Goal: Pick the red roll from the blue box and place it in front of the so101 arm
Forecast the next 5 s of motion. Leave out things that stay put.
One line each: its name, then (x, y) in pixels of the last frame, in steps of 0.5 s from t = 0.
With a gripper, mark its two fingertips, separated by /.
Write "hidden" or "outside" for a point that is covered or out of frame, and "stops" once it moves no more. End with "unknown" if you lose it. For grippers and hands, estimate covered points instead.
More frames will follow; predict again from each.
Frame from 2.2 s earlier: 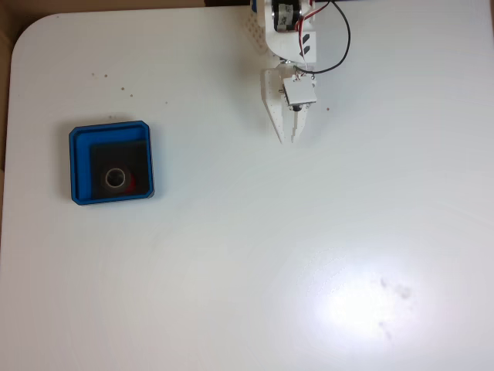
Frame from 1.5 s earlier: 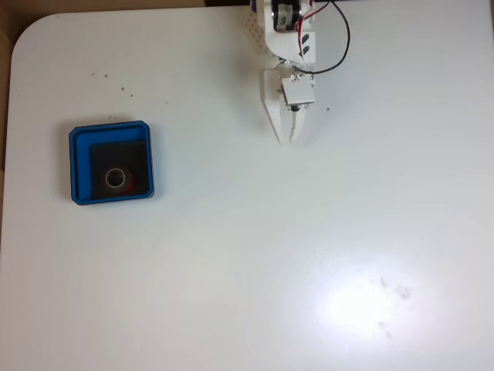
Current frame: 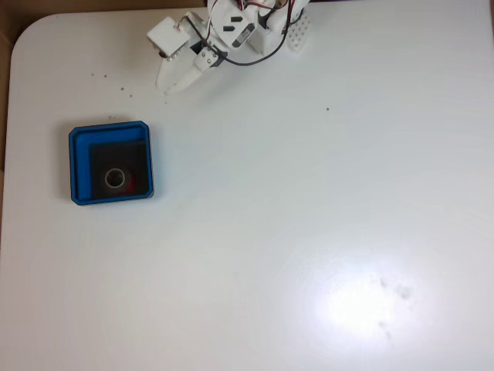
red tape roll: (118, 180) (118, 180) (118, 180) (118, 180) (119, 180) (122, 179) (127, 177) (127, 176) (119, 177) (132, 177) (231, 151)
gripper: (154, 87)/(154, 87) (113, 136)/(113, 136) (81, 167)/(81, 167) (97, 172)/(97, 172) (97, 170)/(114, 169) (103, 171)/(120, 170) (107, 174)/(123, 174) (108, 174)/(121, 173) (108, 173)/(109, 173) (97, 183)/(98, 183) (209, 164)/(209, 164)

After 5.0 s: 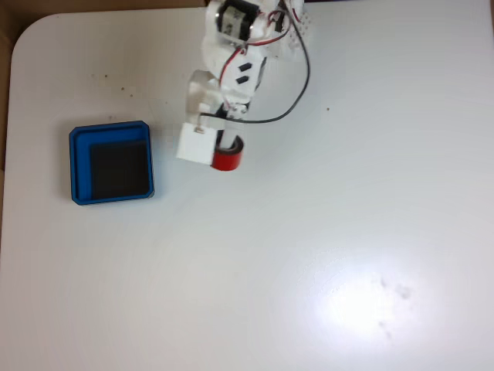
red tape roll: (227, 152) (288, 137) (290, 129) (296, 129) (301, 128) (303, 126) (302, 130) stops
gripper: (199, 166)/(200, 166) (279, 155)/(279, 155) (279, 143)/(279, 142) (291, 147)/(291, 147) (291, 143)/(291, 142) (301, 142)/(301, 141) (294, 143)/(294, 142) (294, 143)/(294, 142) (294, 144)/(296, 138) (296, 141)/(299, 136) (296, 129)/(300, 127)

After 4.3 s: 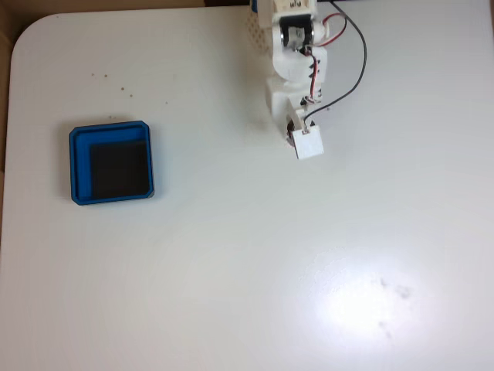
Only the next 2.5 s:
gripper: (294, 147)/(297, 142) (296, 129)/(300, 127) (297, 144)/(301, 142) stops

